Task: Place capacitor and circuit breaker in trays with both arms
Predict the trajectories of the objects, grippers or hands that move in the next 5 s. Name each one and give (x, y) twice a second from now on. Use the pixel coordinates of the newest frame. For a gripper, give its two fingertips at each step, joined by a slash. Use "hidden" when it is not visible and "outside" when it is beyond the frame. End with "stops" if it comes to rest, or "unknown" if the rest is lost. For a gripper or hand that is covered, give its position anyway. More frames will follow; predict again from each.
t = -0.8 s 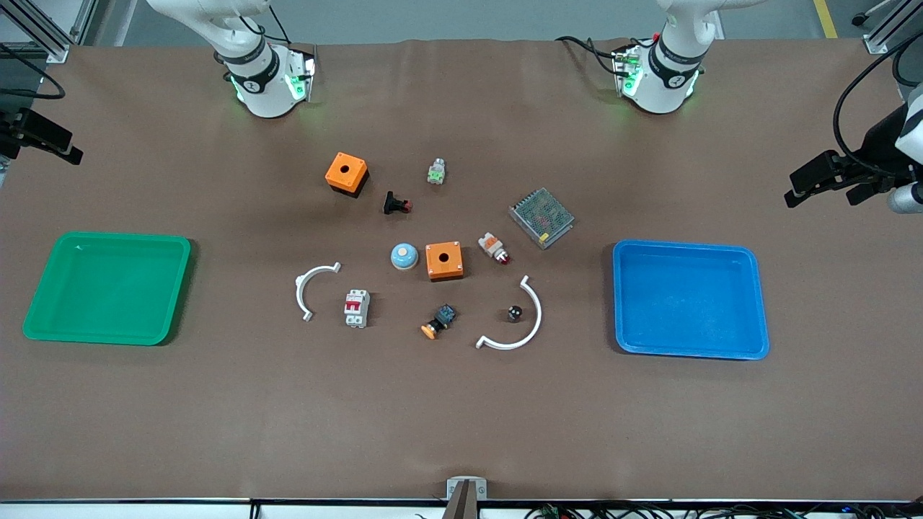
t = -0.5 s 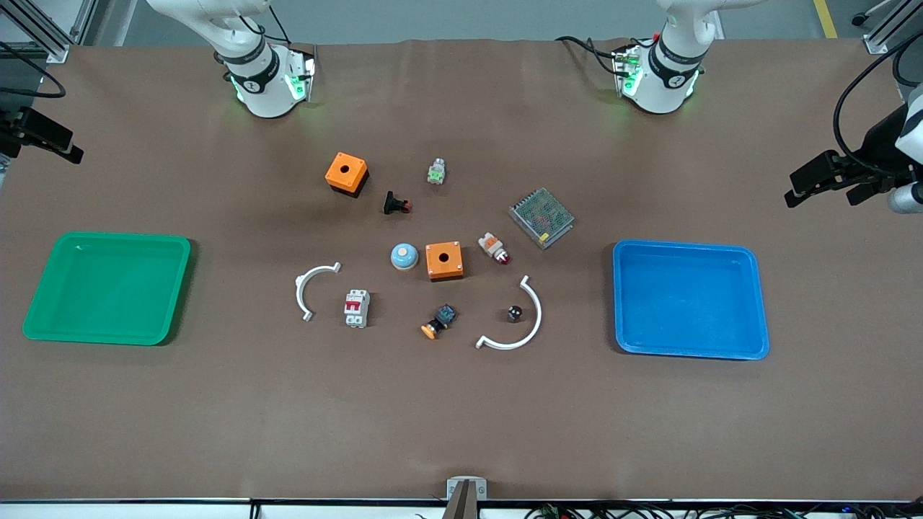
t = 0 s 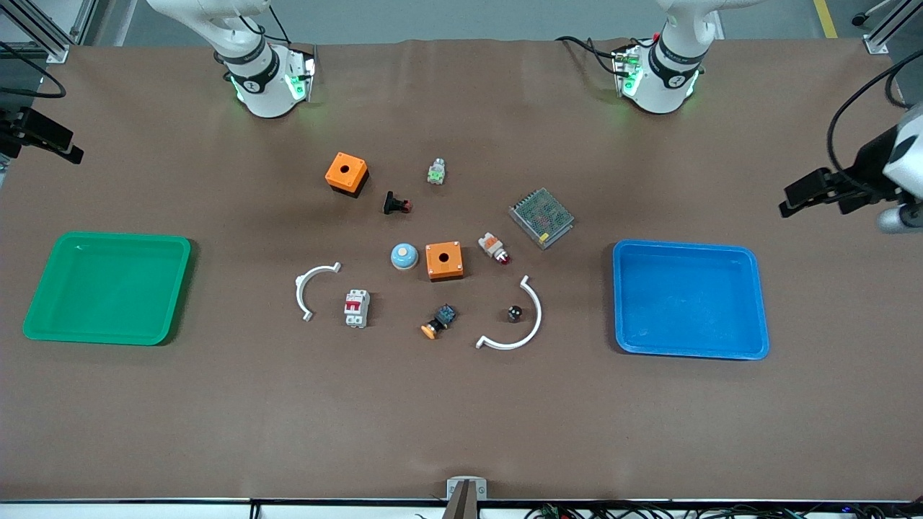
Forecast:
white and red circuit breaker: (356, 308) (356, 308) (356, 308) (356, 308) (356, 308) (356, 308) (356, 308) (356, 308) (340, 310) (282, 314) (140, 299)
robot's left gripper: (783, 213)/(838, 210) (654, 249)/(704, 248) (550, 293)/(595, 289) (511, 325)/(551, 317) (495, 327)/(534, 319) (492, 322)/(529, 314) (500, 322)/(525, 316) (505, 321)/(521, 318) (512, 318)/(526, 314) (578, 313)/(592, 307) (682, 326)/(696, 321)
robot's right gripper: (21, 153)/(80, 159) (21, 153)/(79, 158) (13, 157)/(72, 162) (56, 220)/(109, 224) (155, 259)/(200, 263) (278, 274)/(319, 277) (329, 291)/(366, 294) (344, 304)/(379, 306) (352, 308)/(367, 309) (277, 311)/(294, 313) (132, 297)/(148, 299)

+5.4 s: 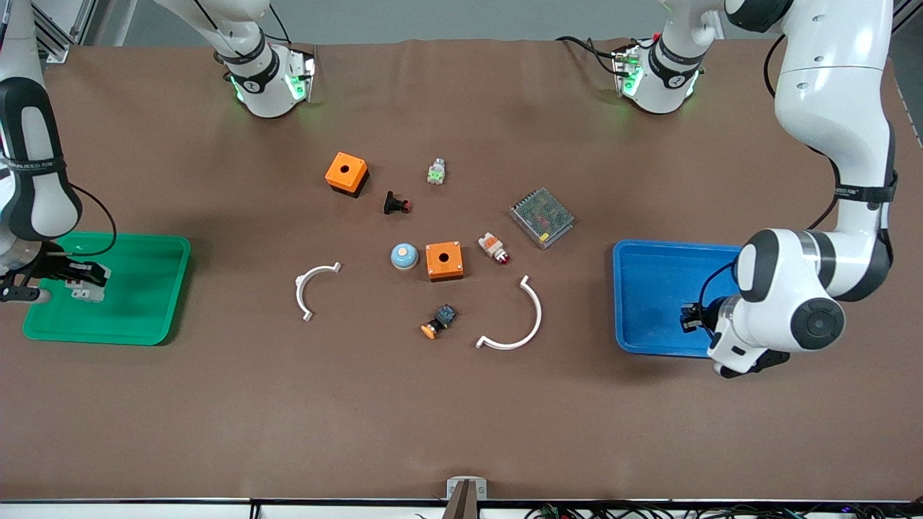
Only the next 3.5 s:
white and red circuit breaker: (88, 283) (104, 280) (107, 287) stops
robot's left gripper: (688, 318)/(702, 313) (681, 315)/(695, 312) (680, 311)/(693, 308) (676, 311)/(698, 307) (692, 298)/(735, 293) (747, 253)/(798, 250) (794, 206)/(854, 201) (797, 201)/(859, 198)
robot's right gripper: (86, 282)/(102, 282) (101, 279)/(117, 278) (100, 286)/(117, 286) (72, 293)/(110, 291) (79, 287)/(121, 289) (73, 246)/(122, 246) (37, 219)/(92, 219) (30, 205)/(88, 203)

